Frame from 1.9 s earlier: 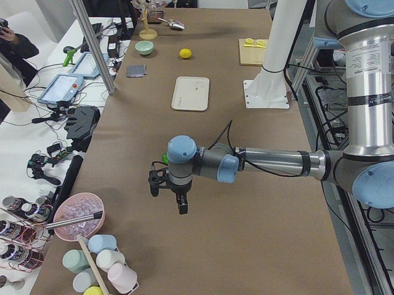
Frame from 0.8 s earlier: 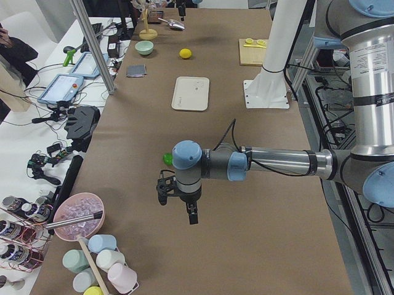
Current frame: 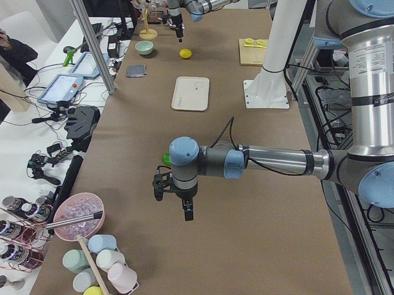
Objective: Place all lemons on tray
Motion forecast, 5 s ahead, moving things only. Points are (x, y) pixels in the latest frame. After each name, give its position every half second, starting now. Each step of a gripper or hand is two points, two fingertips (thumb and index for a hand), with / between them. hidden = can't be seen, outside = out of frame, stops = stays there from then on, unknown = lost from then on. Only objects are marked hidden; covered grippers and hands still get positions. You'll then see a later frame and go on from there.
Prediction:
yellow lemon: (185, 53) (185, 53) (185, 53) (185, 53) (182, 54) (183, 59) (187, 66) (190, 74) (192, 78) stops
robot's left gripper: (189, 219)/(187, 197) (187, 219)/(186, 197) (187, 219)/(185, 197) (187, 218)/(185, 197) (187, 218)/(185, 196) (185, 217)/(184, 196) (185, 217)/(184, 196) (183, 216)/(183, 194) (181, 214)/(181, 193) (167, 218)/(172, 198) (149, 192)/(156, 174)
robot's right gripper: (181, 41)/(182, 36) (182, 50)/(184, 44) (186, 55)/(186, 50) (187, 56)/(188, 52) (185, 54)/(185, 51) (182, 59)/(182, 56) (189, 70)/(189, 67) (194, 77)/(194, 73) (193, 79)/(193, 75) (188, 76)/(188, 71) (182, 69)/(182, 65)

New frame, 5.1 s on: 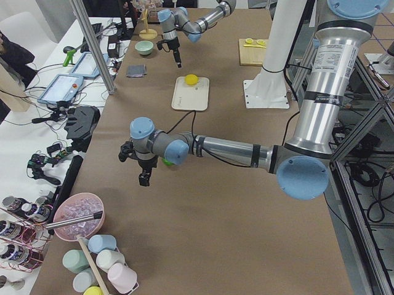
green lemon: (168, 159) (168, 159) (168, 160) (169, 160) (170, 158) (171, 157) (172, 155) (172, 156) (169, 148) (166, 133) (173, 115)
robot's left gripper: (148, 185)/(155, 169) (153, 164)/(161, 151) (161, 161)/(170, 149) (167, 161)/(177, 150) (168, 165)/(179, 153) (167, 166)/(178, 155) (165, 163)/(176, 152) (165, 162)/(176, 152) (169, 159)/(174, 153) (165, 141)/(169, 134) (172, 113)/(175, 106)
robot's right gripper: (181, 67)/(181, 63) (178, 58)/(179, 54) (177, 49)/(177, 46) (172, 38)/(174, 35) (171, 31)/(173, 27) (170, 28)/(173, 25) (171, 26)/(173, 23) (175, 21)/(176, 17) (182, 18)/(182, 13) (188, 11)/(188, 6) (196, 6)/(196, 0)

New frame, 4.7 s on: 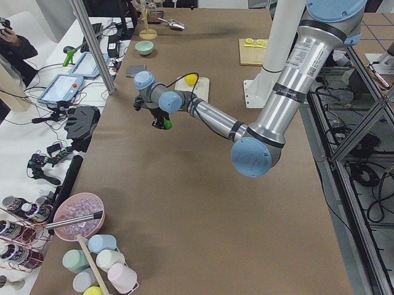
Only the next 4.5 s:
green lemon: (166, 124) (176, 109) (185, 95) (187, 98) stops
human hand: (6, 29)/(1, 33) (9, 30)/(3, 34) (11, 32)/(4, 36) (6, 37)/(1, 40) (4, 40)/(1, 44) (2, 43)/(0, 47) stops
robot's left gripper: (165, 130)/(168, 123) (179, 106)/(181, 99) (184, 100)/(186, 94) (184, 102)/(187, 91) (168, 109)/(171, 96) (139, 135)/(144, 121) (135, 173)/(144, 158) (160, 207)/(168, 188) (165, 213)/(172, 192) (166, 215)/(173, 194)
robot's right gripper: (192, 9)/(191, 4) (198, 5)/outside stops

